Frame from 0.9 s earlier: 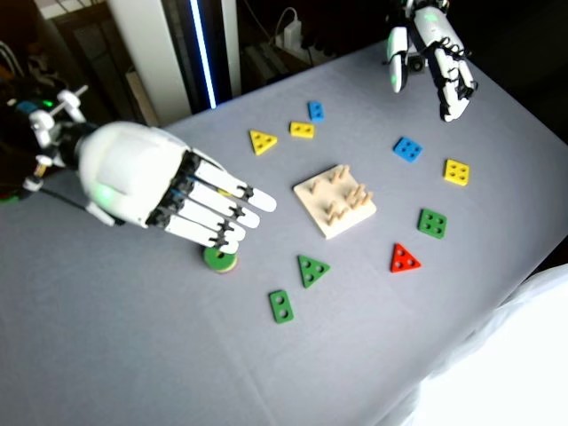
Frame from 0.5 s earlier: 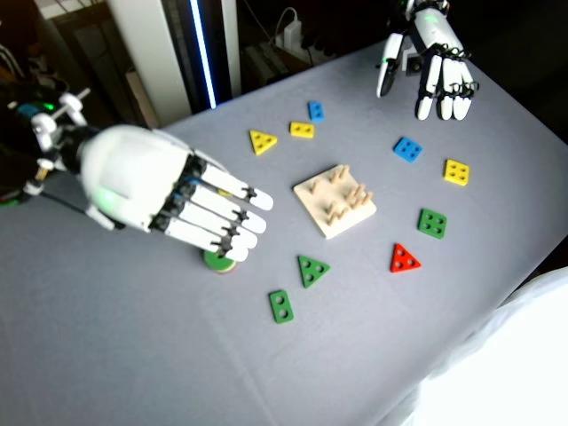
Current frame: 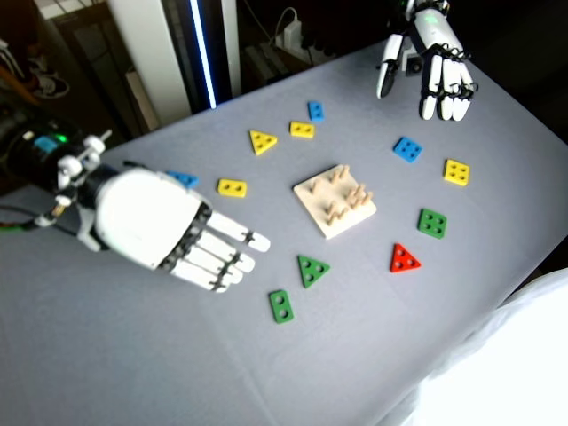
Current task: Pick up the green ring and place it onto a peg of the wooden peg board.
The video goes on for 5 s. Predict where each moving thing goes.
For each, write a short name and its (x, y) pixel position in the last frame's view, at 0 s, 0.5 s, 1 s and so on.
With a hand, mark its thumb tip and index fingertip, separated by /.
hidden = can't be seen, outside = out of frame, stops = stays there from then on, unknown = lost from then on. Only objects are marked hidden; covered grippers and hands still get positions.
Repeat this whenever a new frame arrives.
left robot hand: (209, 219)/(267, 246) (210, 237)/(261, 259) (209, 243)/(247, 259) (215, 240)/(245, 253) (235, 224)/(264, 236) (261, 208)/(288, 217) (286, 192)/(313, 199) (303, 181)/(329, 186) (307, 176)/(334, 180) stops

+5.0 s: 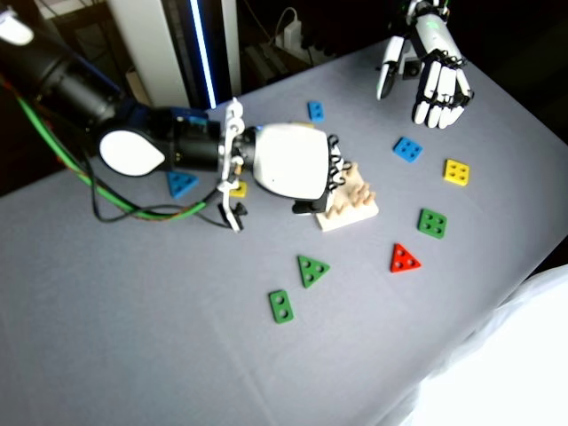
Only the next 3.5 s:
left robot hand: (309, 173)/(335, 176) (311, 171)/(337, 174) (313, 166)/(339, 166) (313, 169)/(338, 169) (312, 164)/(350, 161) (312, 159)/(359, 155) (309, 136)/(363, 135) (282, 92)/(358, 94)
right robot hand: (379, 98)/(417, 122) (379, 97)/(417, 122) (379, 96)/(417, 122) (380, 96)/(417, 122) (380, 96)/(417, 122) (381, 96)/(418, 122) (387, 92)/(428, 114) (400, 75)/(449, 90)

